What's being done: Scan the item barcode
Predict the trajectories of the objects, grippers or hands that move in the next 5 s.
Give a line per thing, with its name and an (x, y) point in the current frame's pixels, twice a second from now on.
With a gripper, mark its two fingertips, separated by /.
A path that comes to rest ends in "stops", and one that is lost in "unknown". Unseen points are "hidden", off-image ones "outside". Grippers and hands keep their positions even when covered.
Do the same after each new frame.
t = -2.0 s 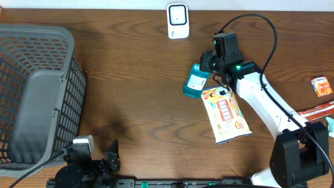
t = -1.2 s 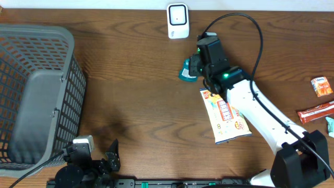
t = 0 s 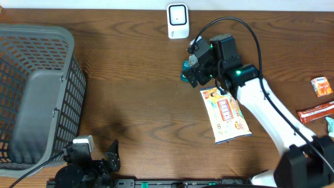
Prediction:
teal mouthwash bottle: (190, 69) (190, 69) (186, 63) (186, 63) (186, 62) (186, 62) (186, 64) (186, 79) (178, 98) (181, 96) (190, 80)
robot's right gripper: (184, 72)/(204, 56) (182, 67)/(197, 54) (184, 63)/(188, 59) (181, 66)/(194, 56) (177, 59)/(197, 45) (177, 56)/(192, 46) (178, 50)/(184, 47) (184, 62)/(190, 60) (173, 85)/(176, 83) (175, 85)/(179, 83) (185, 63)/(193, 61)

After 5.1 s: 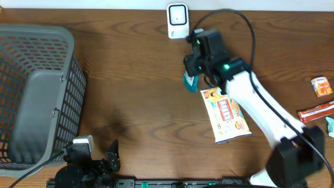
teal mouthwash bottle: (192, 76) hidden hidden (185, 10) (189, 16) (246, 43) (289, 68) (307, 82) stops
robot's right gripper: (186, 58)/(193, 56) (186, 10)/(193, 7) (176, 2)/outside outside (175, 9)/(178, 5) (244, 32)/(249, 28) (294, 58)/(302, 56) (292, 30)/(321, 37) (242, 39)/(277, 43) (191, 100)/(219, 92) (200, 117)/(225, 111)

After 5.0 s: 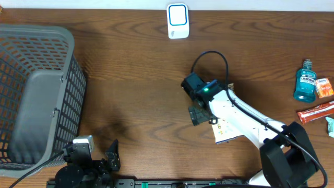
yellow and white snack bag: (225, 113) (226, 112) (186, 104) (167, 105) (178, 105) (183, 102) (182, 102) (182, 102) (178, 93) (181, 83) (186, 87)
robot's right gripper: (200, 117)/(225, 111) (214, 116)/(222, 116) (178, 104)/(178, 104) (166, 108)/(166, 108) (175, 106)/(175, 106) (172, 95)/(191, 89) (169, 111)/(188, 95) (180, 108)/(182, 106) (173, 94)/(173, 94) (182, 82)/(182, 82) (183, 80)/(183, 80)

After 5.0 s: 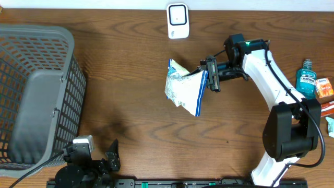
teal mouthwash bottle: (306, 82) (306, 82) (306, 82) (306, 82) (306, 82) (306, 82) (306, 82) (306, 82) (306, 82) (310, 85) (327, 99)
yellow and white snack bag: (186, 87) (187, 80) (189, 69) (190, 57) (169, 47) (156, 30) (171, 11) (175, 10) (215, 26) (275, 58) (308, 73)
pale teal packet: (331, 127) (331, 127) (331, 127) (331, 127) (331, 127) (331, 127) (331, 127) (331, 127) (331, 127) (331, 128) (332, 135)
robot's right gripper: (183, 80)/(183, 80) (183, 80)/(183, 80) (182, 76)/(182, 76) (195, 71)/(195, 71) (172, 43)/(172, 43) (158, 31)/(158, 31) outside (166, 4)/(166, 4) (227, 23)/(227, 23) (274, 60)/(274, 60) (288, 60)/(308, 70)

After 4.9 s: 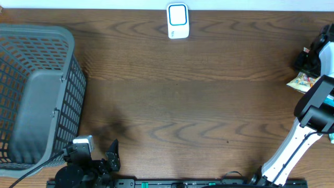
robot's left gripper: (88, 142)/(117, 141) (88, 142)/(117, 141) (88, 142)/(117, 141) (88, 142)/(117, 141) (88, 142)/(117, 141) (88, 142)/(117, 141) (88, 142)/(117, 141) (88, 142)/(117, 141) (88, 142)/(117, 141) (88, 142)/(117, 141) (86, 128)/(113, 125)
robot's right gripper: (294, 67)/(308, 73) (307, 8)/outside outside (315, 136)/outside (298, 143)/outside (267, 97)/(303, 92) (257, 102)/(290, 99) (245, 103)/(273, 103) (242, 106)/(268, 106) stops

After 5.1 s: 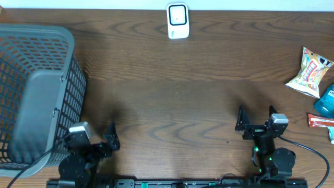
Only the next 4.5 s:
robot's left gripper: (85, 124)/(113, 121) (87, 105)/(115, 105) stops

